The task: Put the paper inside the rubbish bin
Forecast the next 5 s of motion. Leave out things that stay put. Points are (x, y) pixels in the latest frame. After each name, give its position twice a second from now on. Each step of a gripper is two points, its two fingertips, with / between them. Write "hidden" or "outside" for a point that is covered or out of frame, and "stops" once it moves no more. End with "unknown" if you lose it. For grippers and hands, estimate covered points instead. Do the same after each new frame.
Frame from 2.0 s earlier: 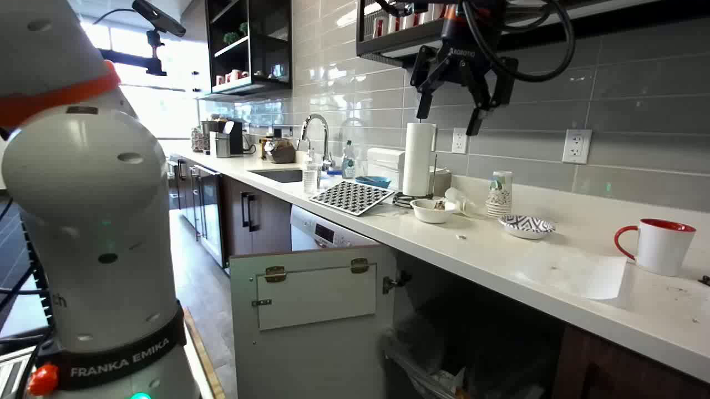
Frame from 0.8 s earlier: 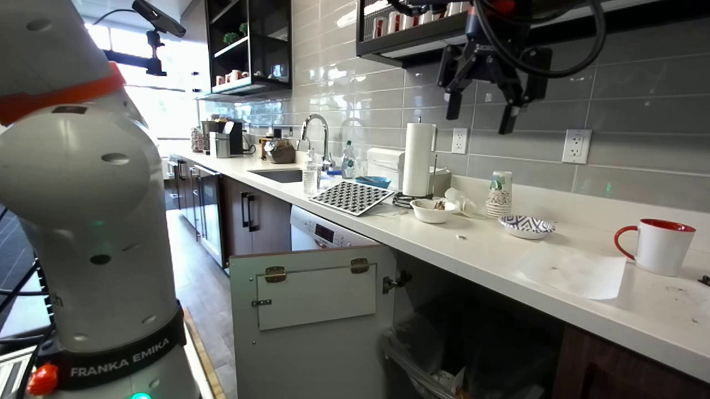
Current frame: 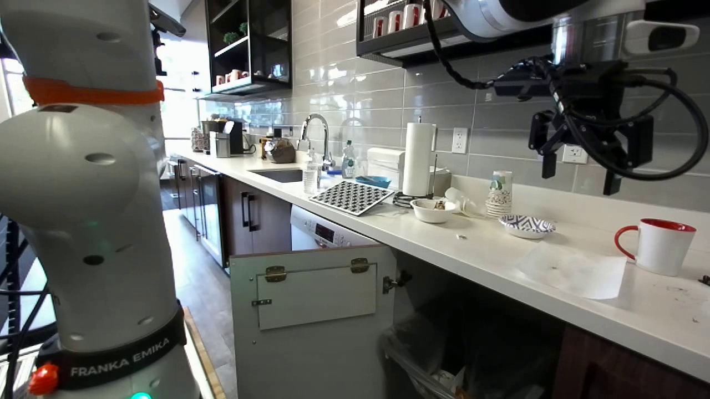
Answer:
white paper sheet: (572, 270) (572, 270) (572, 270) (572, 270) (572, 270) (572, 270) (572, 270) (572, 270) (573, 270) (583, 270) (600, 272)
gripper: (610, 193)/(550, 179) (642, 230)/(581, 212) (652, 234)/(590, 216) (657, 240)/(604, 220) (665, 260)/(620, 237) (642, 275)/(603, 252) (632, 295)/(595, 269) (623, 306)/(595, 285) (612, 301)/(605, 295) (620, 280)/(620, 280) (655, 255)/(655, 255)

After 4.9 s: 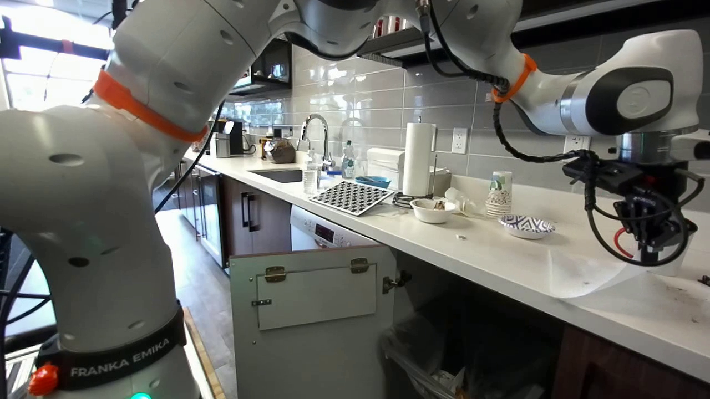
white paper sheet: (599, 274) (604, 269) (589, 265) (575, 261) (566, 257) (562, 254) (568, 256) (572, 274) (578, 280) stops
gripper: (649, 262)/(649, 262) (631, 243)/(630, 243) (575, 237)/(575, 237) (541, 239)/(541, 239) (517, 249)/(517, 249) (515, 253)/(510, 247) (520, 249)/(504, 230) (522, 236)/(507, 213) (546, 224)/(529, 200) (584, 230)/(558, 208) (615, 251)/(576, 232)

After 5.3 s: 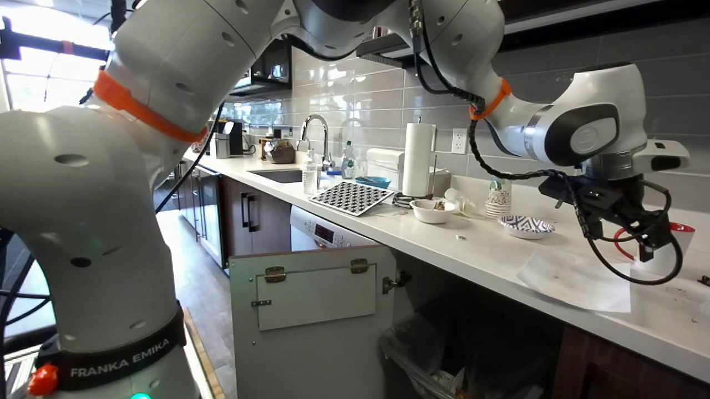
white paper sheet: (579, 280) (579, 280) (579, 280) (579, 280) (576, 279) (573, 277) (567, 274) (545, 258) (523, 241) (490, 236) (458, 252)
gripper: (645, 258)/(599, 239) (660, 281)/(612, 257) (634, 287)/(592, 263) (610, 286)/(572, 263) (595, 289)/(559, 267) (588, 283)/(568, 272) (581, 278)/(581, 278) (573, 261)/(572, 261) (546, 239)/(545, 239) (496, 219)/(495, 218) (464, 256)/(464, 256)

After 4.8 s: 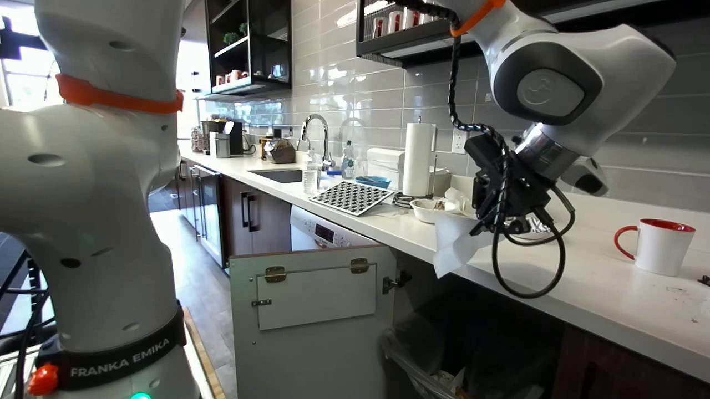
white paper sheet: (461, 241) (453, 268) (431, 296) (390, 320) (374, 334) (393, 329) (409, 328) (420, 329) (431, 329) (443, 326) (463, 356)
gripper: (473, 234)/(472, 234) (460, 281)/(460, 281) (449, 288)/(448, 287) (398, 320)/(398, 319) (391, 329)/(391, 329) (407, 323)/(407, 322) (423, 324)/(423, 323) (434, 328)/(434, 327) (449, 330)/(449, 330) (467, 332)/(467, 332) (472, 340)/(476, 323)

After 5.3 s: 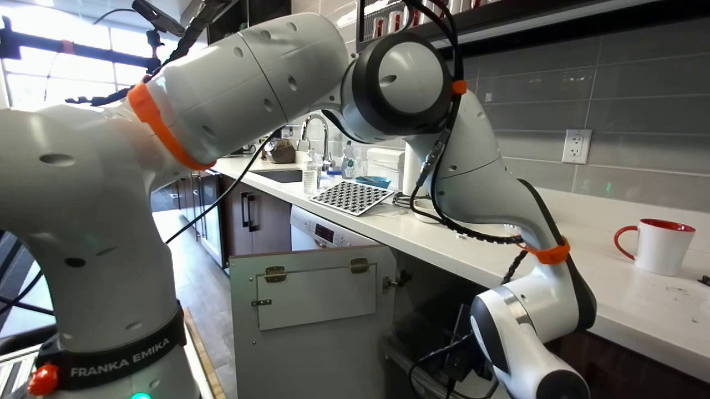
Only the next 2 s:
white paper sheet: (475, 377) (487, 378) stops
gripper: (472, 346)/(479, 319) (452, 360)/(459, 322) (446, 367)/(445, 325) (464, 342)/(442, 303) (476, 295)/(443, 264)

